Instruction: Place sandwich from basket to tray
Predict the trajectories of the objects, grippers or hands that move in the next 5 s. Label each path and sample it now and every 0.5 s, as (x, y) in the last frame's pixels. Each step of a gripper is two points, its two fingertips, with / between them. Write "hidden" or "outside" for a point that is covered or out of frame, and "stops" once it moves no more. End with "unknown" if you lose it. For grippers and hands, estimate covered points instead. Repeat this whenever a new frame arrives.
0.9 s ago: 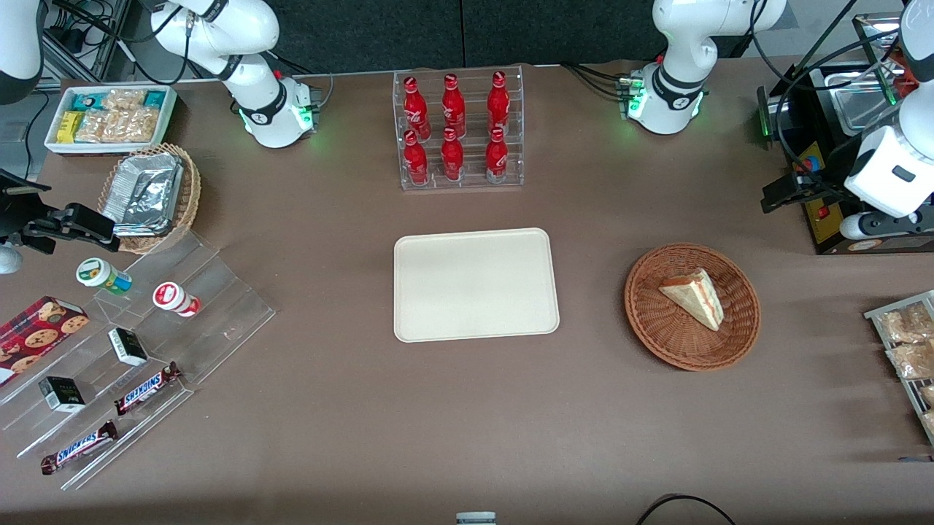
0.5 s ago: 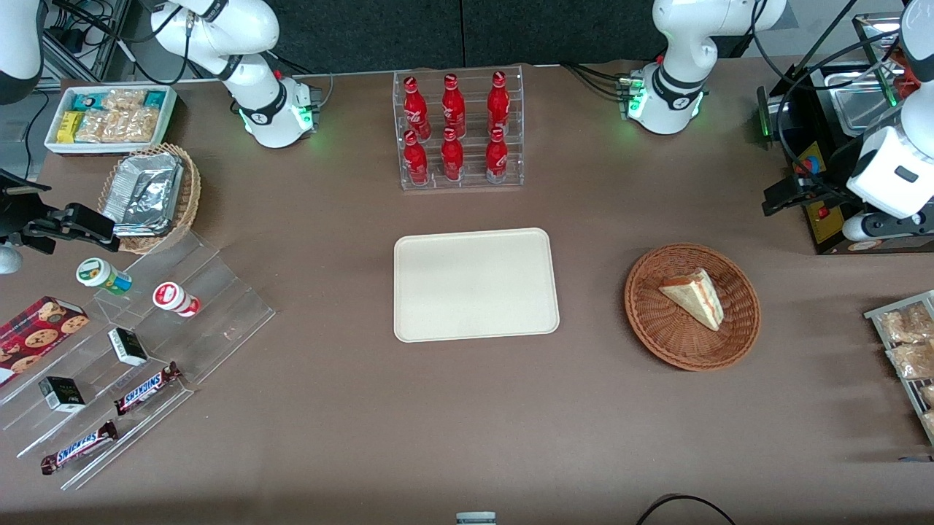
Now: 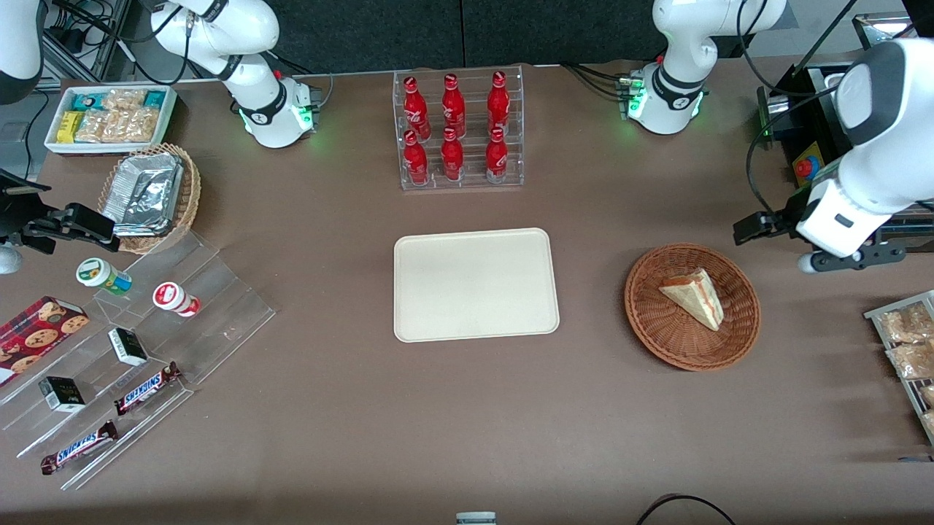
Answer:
triangular sandwich: (695, 298) (695, 298) (695, 298) (695, 298) (695, 298) (695, 298) (694, 298) (683, 299) (609, 298) (535, 296) (500, 298)
gripper: (739, 239)/(788, 233) (719, 270)/(762, 259) (711, 292)/(742, 269) (696, 301)/(722, 274) (689, 303)/(711, 274) (683, 301)/(699, 277) (687, 293)/(694, 283) (683, 288)/(688, 282) (599, 272)/(607, 268) (524, 273)/(533, 271) (496, 285)/(504, 284)

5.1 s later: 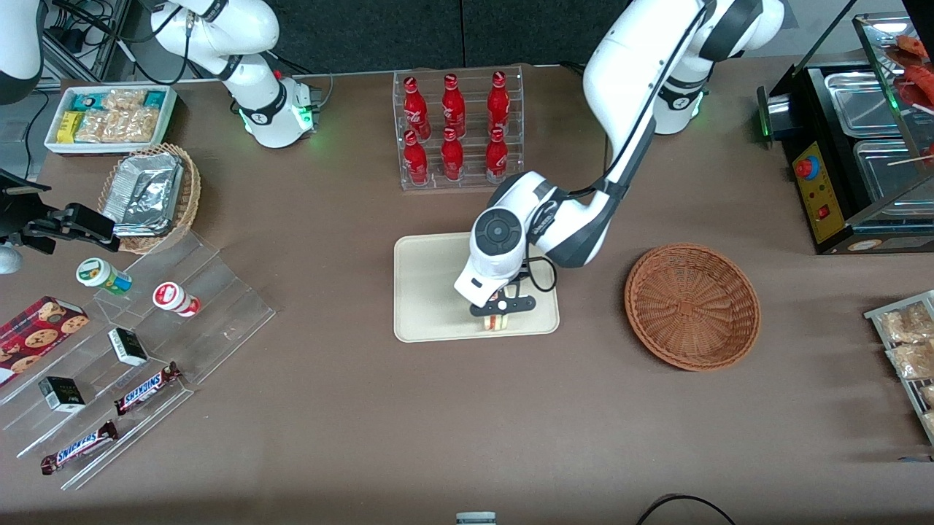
triangular sandwich: (495, 299) (480, 293) (476, 288) (476, 286) (476, 286) hidden (476, 286) stops
gripper: (492, 284)/(500, 283) (480, 280)/(488, 279) (476, 274)/(484, 274) (472, 273)/(486, 271) (461, 273)/(498, 270) (467, 281)/(506, 279) (523, 287)/(567, 292) (578, 289)/(626, 290) (652, 286)/(702, 283) (671, 277)/(722, 273) (709, 252)/(760, 244)

